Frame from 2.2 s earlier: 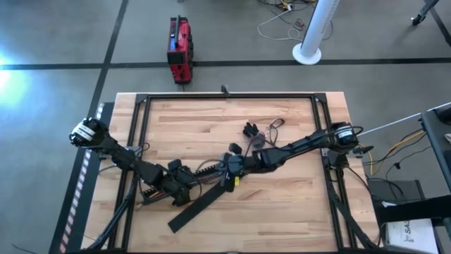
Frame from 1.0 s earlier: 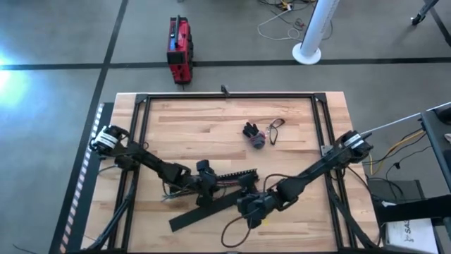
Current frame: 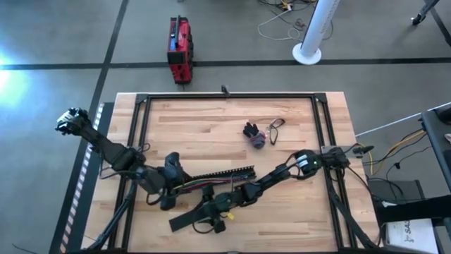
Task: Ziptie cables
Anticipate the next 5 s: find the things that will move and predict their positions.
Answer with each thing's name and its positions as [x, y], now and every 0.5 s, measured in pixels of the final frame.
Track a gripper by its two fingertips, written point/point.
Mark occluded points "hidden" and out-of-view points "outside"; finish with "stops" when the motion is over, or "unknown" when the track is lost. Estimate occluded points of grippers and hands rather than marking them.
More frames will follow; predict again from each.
black flat duct cover: [213, 207] [214, 205] [214, 203] [214, 204] [214, 205] [214, 206] [214, 205] [223, 201] [243, 187] [256, 172] [256, 165]
left gripper: [190, 177]/[185, 197] [193, 181]/[189, 202] [195, 181]/[190, 202] [195, 181]/[190, 202] [195, 181]/[190, 202] [195, 181]/[190, 202] [195, 181]/[190, 202] [194, 171]/[188, 192] [192, 166]/[187, 187] [194, 168]/[189, 188] [197, 167]/[191, 187]
right gripper: [197, 205]/[204, 219] [195, 205]/[202, 217] [194, 205]/[199, 216] [193, 206]/[198, 217] [193, 207]/[198, 219] [192, 208]/[197, 219] [192, 207]/[197, 219] [199, 205]/[204, 217] [216, 190]/[220, 202] [228, 172]/[231, 184] [229, 164]/[231, 176]

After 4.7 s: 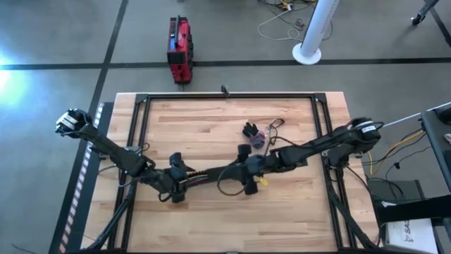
black flat duct cover: [257, 167] [255, 164] [255, 164] [254, 165] [250, 165] stops
left gripper: [196, 170]/[190, 188] [198, 167]/[192, 186] [200, 170]/[195, 186] [200, 170]/[199, 183] stops
right gripper: [230, 166]/[233, 178] [229, 163]/[231, 175] [229, 164]/[231, 176] [228, 164]/[231, 176] [225, 165]/[227, 177] stops

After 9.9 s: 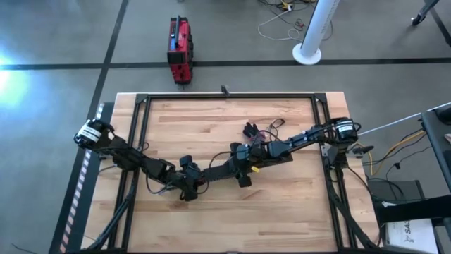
black flat duct cover: [246, 166] [245, 166] [244, 167] [243, 167] [243, 167] [240, 167] stops
black slotted cable duct: [212, 174] [212, 174] [212, 174] [214, 174] [218, 172] stops
left gripper: [202, 172]/[204, 183] [202, 172]/[204, 183] [201, 172]/[203, 183] [203, 171]/[206, 182] [208, 170]/[210, 181] [211, 169]/[213, 181] [201, 169]/[204, 183] [202, 169]/[205, 183] [203, 169]/[206, 183] [198, 169]/[201, 184] [195, 172]/[198, 185]

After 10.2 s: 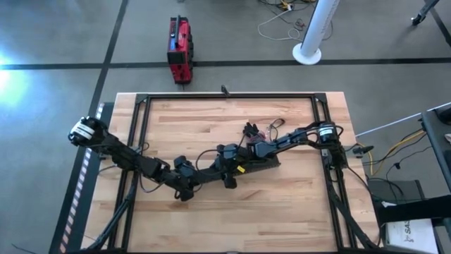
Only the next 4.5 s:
black flat duct cover: [233, 170] [233, 171] [228, 171] [218, 170] [208, 169] [203, 169] [202, 169] [201, 169] [198, 172] [197, 173]
black slotted cable duct: [226, 172] [227, 172] [223, 173] [214, 172] [206, 171] [203, 170] [202, 170] [202, 171] [198, 173] [197, 174]
bundle of coloured cables: [220, 175] [221, 175] [216, 176] [209, 175] [202, 173] [198, 173] [198, 173] [197, 174] [194, 176] [193, 176]
left gripper: [197, 173]/[199, 185] [197, 173]/[199, 185] [193, 173]/[195, 185] [186, 173]/[189, 185] [178, 173]/[183, 184] [184, 169]/[189, 181] [199, 164]/[204, 175] [214, 158]/[219, 169] [217, 158]/[221, 170] [219, 160]/[223, 171]
right gripper: [212, 167]/[215, 179] [213, 168]/[216, 179] [220, 164]/[223, 174] [237, 160]/[238, 169] [255, 157]/[254, 164] [258, 155]/[257, 161] [252, 156]/[251, 161] [247, 156]/[246, 161] [243, 158]/[243, 163] [243, 160]/[243, 165]

